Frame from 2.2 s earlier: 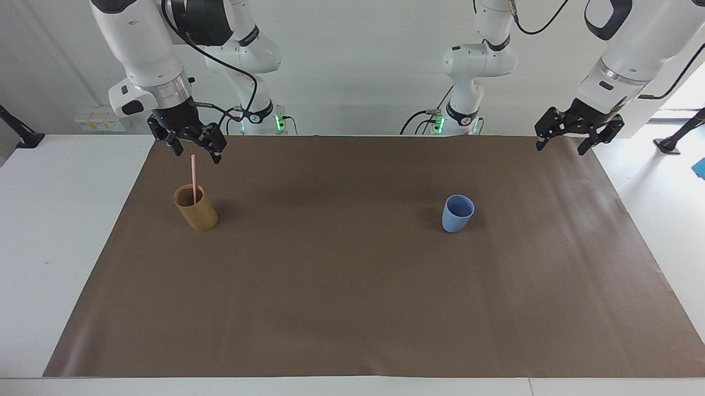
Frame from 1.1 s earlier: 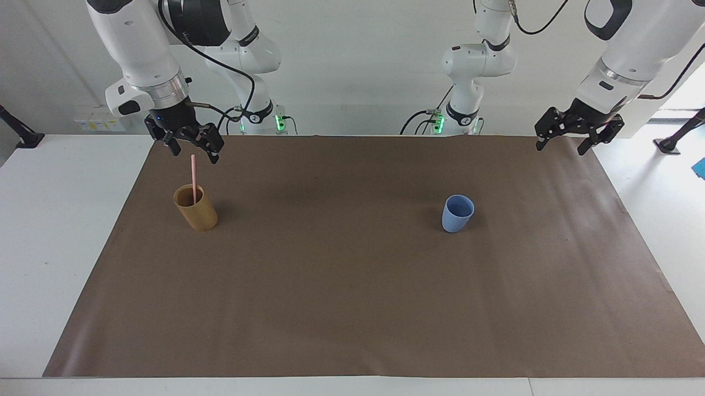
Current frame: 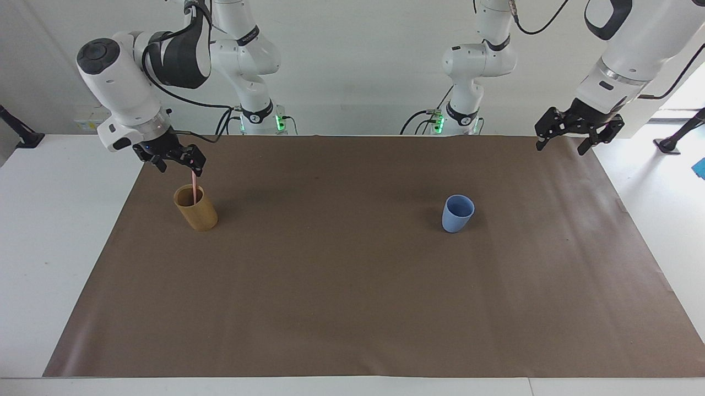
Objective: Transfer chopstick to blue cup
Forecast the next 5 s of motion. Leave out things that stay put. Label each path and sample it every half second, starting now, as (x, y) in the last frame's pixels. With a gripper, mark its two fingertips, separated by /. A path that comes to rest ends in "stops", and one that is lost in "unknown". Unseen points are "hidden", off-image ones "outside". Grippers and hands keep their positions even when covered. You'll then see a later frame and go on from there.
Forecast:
pink chopstick: (195, 189) (195, 189) (195, 189) (194, 191) (191, 192) (187, 180) (185, 169) (188, 163) (218, 158) (254, 154) (258, 152)
blue cup: (457, 213) (457, 213) (457, 213) (457, 213) (457, 213) (457, 213) (457, 215) (429, 212) (372, 201) (348, 201) (347, 204)
robot's left gripper: (542, 148)/(581, 151) (542, 148)/(581, 151) (542, 148)/(581, 151) (534, 156)/(572, 159) (470, 197)/(502, 197) (461, 213)/(491, 212) (470, 218)/(476, 218) (453, 216)/(455, 216) (377, 193)/(379, 193) (358, 201)/(360, 202) (357, 203)/(359, 203)
robot's right gripper: (166, 169)/(199, 174) (177, 163)/(207, 167) (178, 163)/(207, 167) (189, 167)/(198, 168) (186, 169)/(188, 169) (181, 149)/(183, 150) (178, 134)/(181, 135) (186, 129)/(189, 130) (218, 127)/(220, 128) (252, 122)/(254, 123) (253, 122)/(255, 123)

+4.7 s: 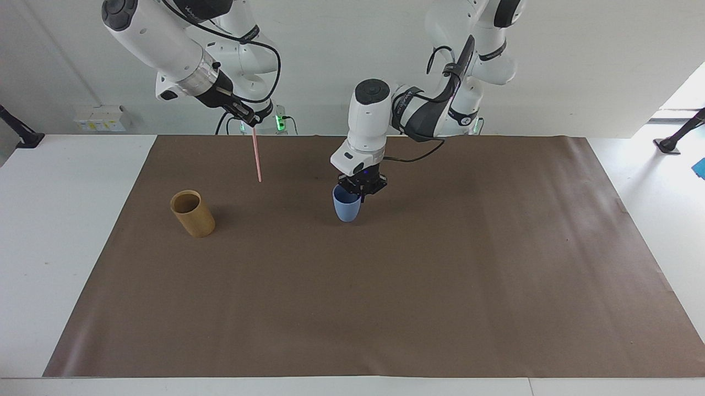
pink chopstick: (257, 153) (259, 152) (262, 151) (275, 151) (324, 158) (356, 164) (347, 181) (349, 187) stops
robot's left gripper: (359, 202)/(360, 202) (358, 204)/(360, 204) (351, 206)/(371, 206) (399, 190)/(432, 187) (485, 177)/(521, 176) (532, 159)/(570, 162) (539, 130)/(580, 133) stops
robot's right gripper: (252, 122)/(254, 123) (254, 122)/(256, 123) (255, 121)/(257, 122) (265, 119)/(266, 120) (324, 124)/(326, 125) (356, 133)/(358, 134) (347, 149)/(349, 150) (334, 148)/(357, 153) (278, 162)/(313, 162) (205, 148)/(243, 152) (174, 149)/(211, 157)

